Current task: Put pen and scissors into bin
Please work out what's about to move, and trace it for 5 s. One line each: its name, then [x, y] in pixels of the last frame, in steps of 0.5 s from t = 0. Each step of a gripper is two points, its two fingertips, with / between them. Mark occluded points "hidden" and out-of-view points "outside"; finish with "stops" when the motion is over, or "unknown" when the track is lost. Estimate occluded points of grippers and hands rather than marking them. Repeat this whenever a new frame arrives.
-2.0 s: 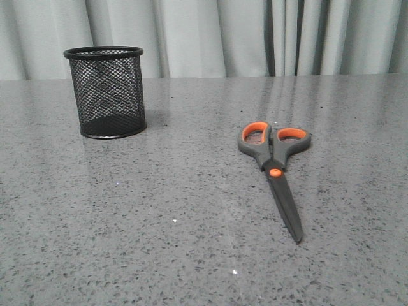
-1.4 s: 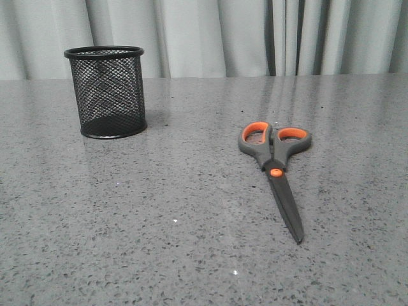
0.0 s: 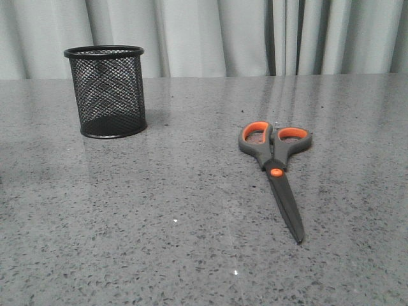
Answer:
pink pen: hidden hidden hidden hidden hidden hidden hidden [110, 45] [104, 81] stops
robot's left gripper: outside outside outside outside outside/[8, 57] outside [121, 18]/[126, 16] [117, 23]/[134, 17] outside stops
robot's right gripper: outside outside outside outside outside outside outside outside outside outside [248, 117]/[296, 111]

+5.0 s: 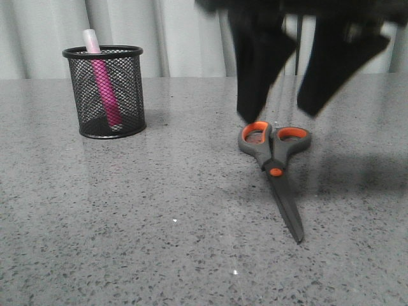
gray and orange scissors: [276, 165] [275, 164] [282, 156] [170, 0] [93, 0] [97, 21] [101, 43] [105, 60] stops
robot's right gripper: [248, 117]/[296, 111] [240, 170]/[287, 162] [262, 156]/[281, 153] outside outside [82, 18]/[99, 20] outside outside outside stops

